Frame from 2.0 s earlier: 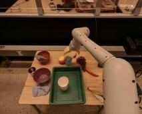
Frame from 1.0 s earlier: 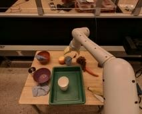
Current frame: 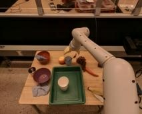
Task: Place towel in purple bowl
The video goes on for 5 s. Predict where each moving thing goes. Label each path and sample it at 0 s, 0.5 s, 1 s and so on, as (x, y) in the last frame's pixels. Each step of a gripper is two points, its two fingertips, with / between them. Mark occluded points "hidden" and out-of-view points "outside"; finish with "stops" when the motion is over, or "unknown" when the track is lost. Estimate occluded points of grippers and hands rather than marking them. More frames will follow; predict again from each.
robot's right gripper: (77, 54)/(64, 54) (77, 51)/(64, 53) (70, 53)/(55, 59) (69, 53)/(54, 60) (58, 57)/(45, 68) (48, 68)/(36, 82) (44, 77)/(30, 90) (42, 82)/(27, 94) (41, 83)/(26, 94) (43, 83)/(29, 93) (46, 79)/(31, 88)

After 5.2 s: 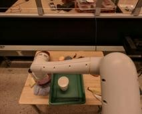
purple bowl: (43, 77) (43, 77) (43, 77) (43, 77) (43, 77) (43, 77) (42, 74) (43, 74) stops
robot's right gripper: (46, 76)/(31, 86) (44, 77)/(29, 88) (44, 88)/(29, 101) (40, 87)/(26, 100) (42, 87)/(28, 99) (43, 87)/(29, 98) (41, 88)/(33, 94) (36, 90)/(35, 91) (41, 87)/(35, 91) (46, 82)/(33, 90) (47, 83)/(35, 91)

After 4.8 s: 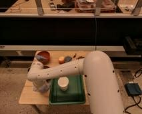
gray-blue towel: (41, 87) (41, 87) (41, 87) (41, 87) (40, 85) (41, 73) (44, 58) (36, 57) (31, 63) (32, 67) (35, 69)
robot's right gripper: (46, 83)/(34, 91) (47, 83)/(35, 92) (45, 86)/(37, 91) (42, 88)/(41, 89) (43, 85)/(42, 86) (48, 74)/(48, 74) (53, 61)/(52, 61) (43, 61)/(43, 61) (38, 68)/(37, 68) (38, 71)/(37, 71) (44, 71)/(35, 73)

